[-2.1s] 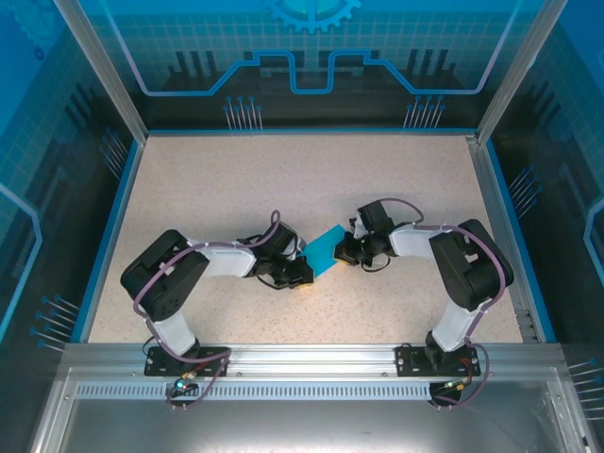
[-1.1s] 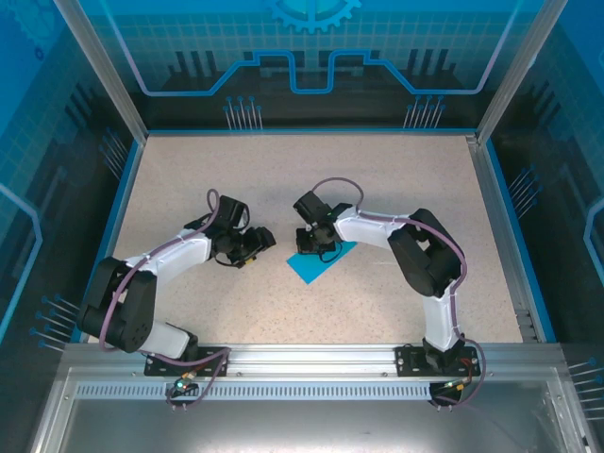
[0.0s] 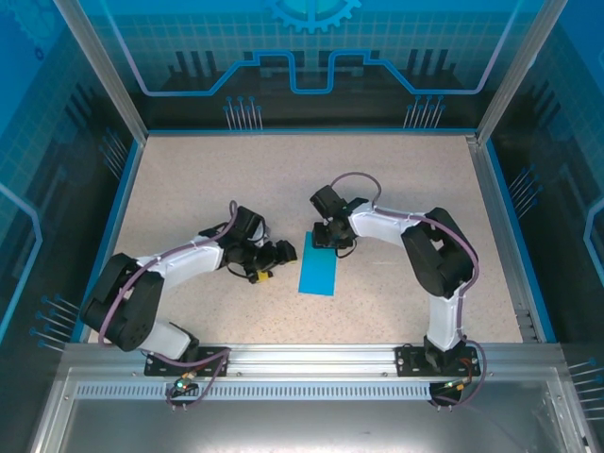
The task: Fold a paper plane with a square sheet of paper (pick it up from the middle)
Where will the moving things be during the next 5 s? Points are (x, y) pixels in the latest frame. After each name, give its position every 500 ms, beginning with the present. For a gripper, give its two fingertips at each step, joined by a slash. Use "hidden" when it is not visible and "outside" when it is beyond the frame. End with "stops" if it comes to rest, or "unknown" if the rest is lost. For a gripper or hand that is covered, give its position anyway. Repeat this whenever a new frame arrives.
robot's left gripper: (267, 264)/(291, 266) (284, 279)/(307, 280) (291, 281)/(315, 283) (294, 279)/(319, 282) (295, 279)/(320, 283) (297, 279)/(322, 285) (302, 269)/(327, 276) (298, 263)/(324, 271) (300, 263)/(326, 270) (298, 264)/(324, 271) (291, 274)/(317, 281)

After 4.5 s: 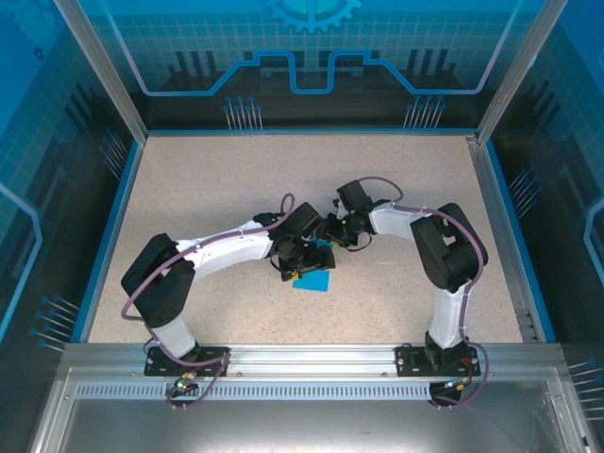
robot's left gripper: (298, 264)/(324, 271) (291, 273)/(317, 281) (295, 271)/(320, 279) (298, 270)/(319, 276) (297, 263)/(317, 269) (303, 250)/(323, 257) (301, 251)/(319, 258) (299, 265)/(312, 268) (310, 257)/(321, 260) stops
robot's right gripper: (321, 236)/(330, 240) (321, 236)/(330, 240) (321, 236)/(330, 240) (321, 236)/(330, 240) (321, 236)/(330, 240) (321, 236)/(330, 240) (321, 236)/(330, 240) (321, 236)/(330, 240) (320, 234)/(329, 238) (340, 242)/(352, 248) (341, 255)/(352, 260)

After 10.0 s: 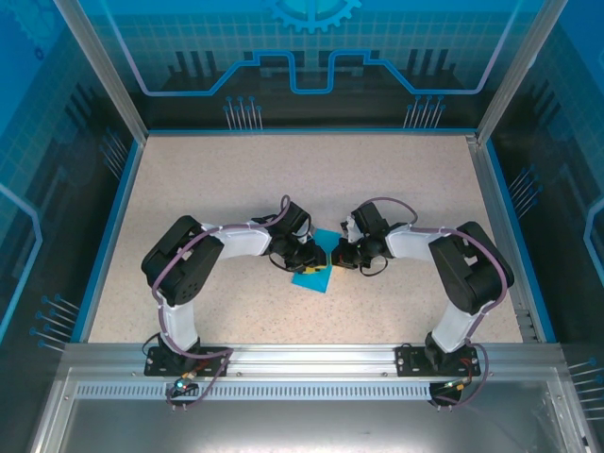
robot's left gripper: (316, 264)/(322, 265) (316, 264)/(322, 265) (316, 265)/(321, 266) (316, 265)/(320, 266) (316, 259)/(321, 261) (311, 263)/(316, 264) (311, 263)/(315, 264) (311, 263)/(315, 264) (312, 253)/(316, 253) (307, 255)/(311, 256) (300, 250)/(304, 251)

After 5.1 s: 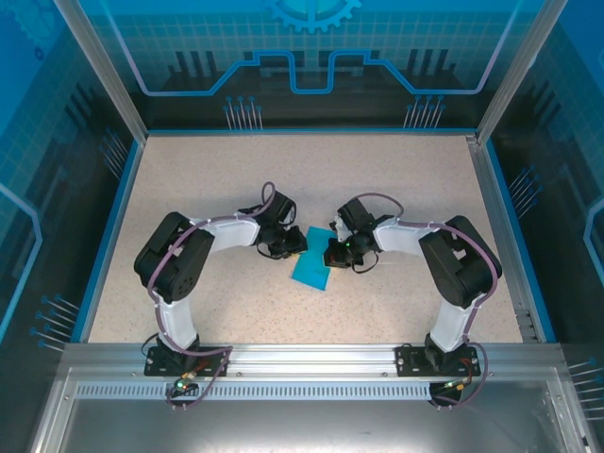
robot's left gripper: (296, 247)/(300, 248) (302, 240)/(306, 241) (304, 255)/(306, 256) stops
robot's right gripper: (328, 262)/(328, 262) (328, 261)/(328, 261) (327, 261)/(327, 261) (322, 256)/(322, 256) (315, 277)/(315, 277) (313, 272)/(313, 272) (315, 274)/(315, 274) (318, 276)/(318, 276) (323, 280)/(323, 280) (331, 287)/(331, 287) (317, 271)/(317, 271)

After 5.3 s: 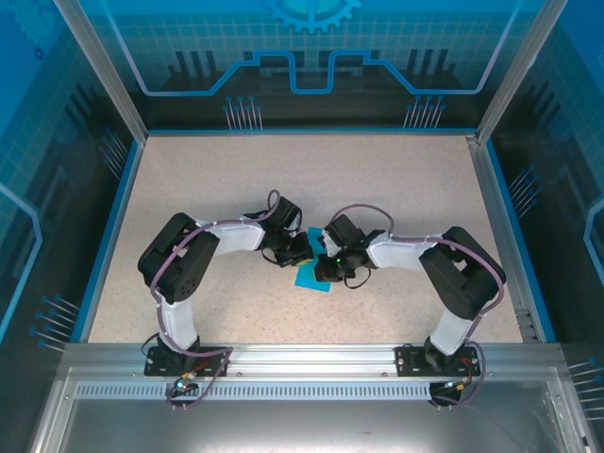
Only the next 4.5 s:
robot's left gripper: (306, 257)/(307, 257) (307, 257)/(308, 257) (307, 257)/(309, 257) (316, 258)/(319, 258) (319, 267)/(321, 267) (315, 265)/(317, 266) (307, 257)/(309, 258) (294, 243)/(297, 244) (277, 227)/(285, 228) (282, 247)/(297, 246)
robot's right gripper: (318, 274)/(318, 274) (333, 286)/(333, 286) (329, 280)/(329, 280) (329, 280)/(329, 280) (329, 280)/(329, 280) (330, 281)/(330, 281) (331, 282)/(331, 282) (328, 279)/(328, 279) (326, 271)/(332, 271) (329, 244)/(343, 246)

